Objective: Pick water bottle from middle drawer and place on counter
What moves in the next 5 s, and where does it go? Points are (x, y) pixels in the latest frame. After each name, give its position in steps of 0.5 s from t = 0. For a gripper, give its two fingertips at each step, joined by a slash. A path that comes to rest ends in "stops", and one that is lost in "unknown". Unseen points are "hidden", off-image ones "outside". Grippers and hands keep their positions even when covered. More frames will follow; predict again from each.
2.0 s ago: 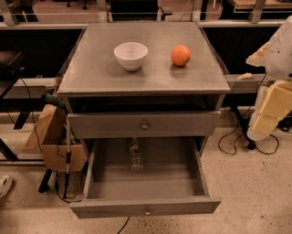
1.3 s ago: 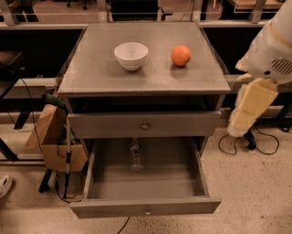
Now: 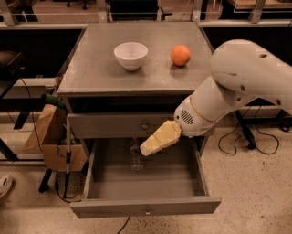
robot gripper with yellow fingers: (144, 153)/(142, 148) (142, 151)/(140, 146) (135, 156)/(134, 151) (127, 165)/(126, 160) (125, 160)/(125, 156) (118, 162)/(118, 158) (111, 165)/(111, 160) (107, 166)/(108, 162) (105, 165)/(106, 162) (104, 166)/(105, 162) (103, 167)/(106, 163)

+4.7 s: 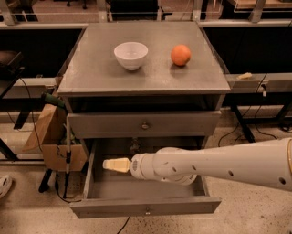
robot gripper with yellow fingers: (104, 166)/(105, 162) (103, 167)/(106, 164) (102, 169)/(107, 165) (102, 167)/(126, 163) (103, 165)/(144, 160) (106, 161)/(145, 157) (111, 159)/(148, 155) (116, 158)/(152, 155) (118, 161)/(154, 158) (122, 164)/(154, 161) (128, 164)/(149, 161)

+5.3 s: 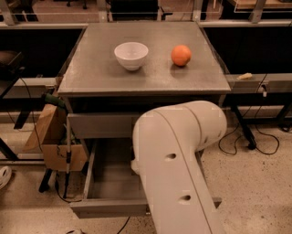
clear plastic water bottle: hidden (134, 154) (135, 156) (133, 158) (132, 155) (136, 153) (146, 154) (149, 119) (152, 83) (173, 66) (180, 60)
robot gripper with yellow fingers: (132, 163)/(146, 161) (130, 165)/(143, 161) (132, 169)/(146, 163) (132, 172)/(148, 164) (135, 170)/(150, 158) (142, 169)/(155, 153) (153, 170)/(167, 152) (152, 138)/(171, 121) (151, 105)/(175, 91) (170, 91)/(196, 78) (176, 84)/(202, 73)

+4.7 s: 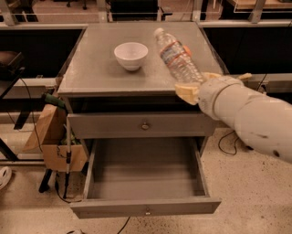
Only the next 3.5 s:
clear plastic water bottle: (180, 61) (180, 60) (181, 59) (157, 46) (134, 37) (140, 29) (163, 51) (195, 75)
robot gripper with yellow fingers: (176, 87)/(203, 74) (176, 83)/(201, 72) (177, 79)/(200, 70) (153, 66)/(175, 57) (132, 56)/(152, 48) (135, 46)/(155, 40) (136, 45)/(164, 36) (134, 51)/(175, 35)

